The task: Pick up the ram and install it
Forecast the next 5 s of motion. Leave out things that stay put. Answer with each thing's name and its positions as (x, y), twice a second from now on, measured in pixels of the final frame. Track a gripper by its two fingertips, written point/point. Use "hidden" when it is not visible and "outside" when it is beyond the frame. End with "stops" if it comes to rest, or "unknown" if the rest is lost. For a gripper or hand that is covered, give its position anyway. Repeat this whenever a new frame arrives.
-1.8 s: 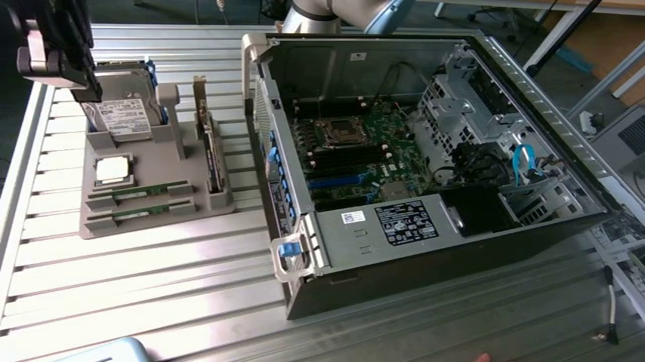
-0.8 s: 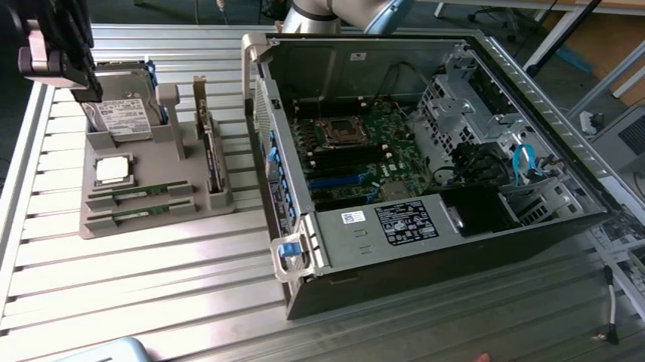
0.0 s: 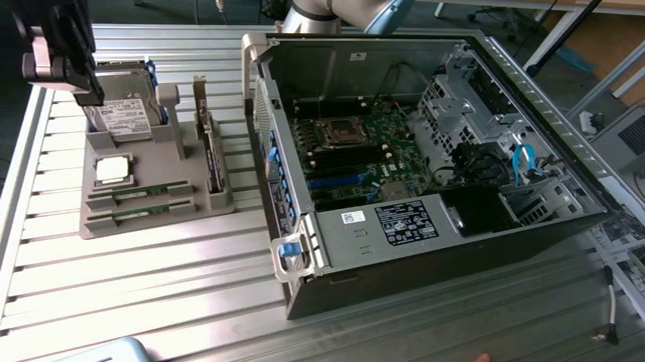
black robot gripper: (91, 106)/(95, 99) (92, 109)/(96, 102) (93, 112)/(97, 105) (94, 116)/(97, 109) (95, 119)/(98, 112) (96, 121)/(99, 114) (96, 121)/(99, 114) (96, 121)/(100, 114) (96, 122)/(100, 115) stops

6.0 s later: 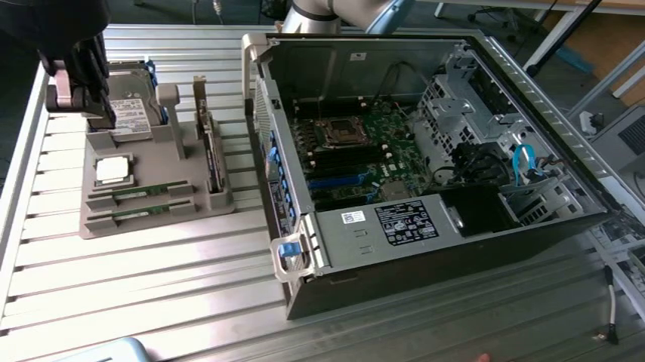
black robot gripper: (104, 129)/(107, 122) (108, 129)/(111, 122) (111, 129)/(113, 122) (110, 130)/(113, 123) (110, 132)/(113, 124) (111, 134)/(114, 127) (112, 136)/(114, 129) (113, 138)/(115, 131) (114, 141)/(116, 134) stops

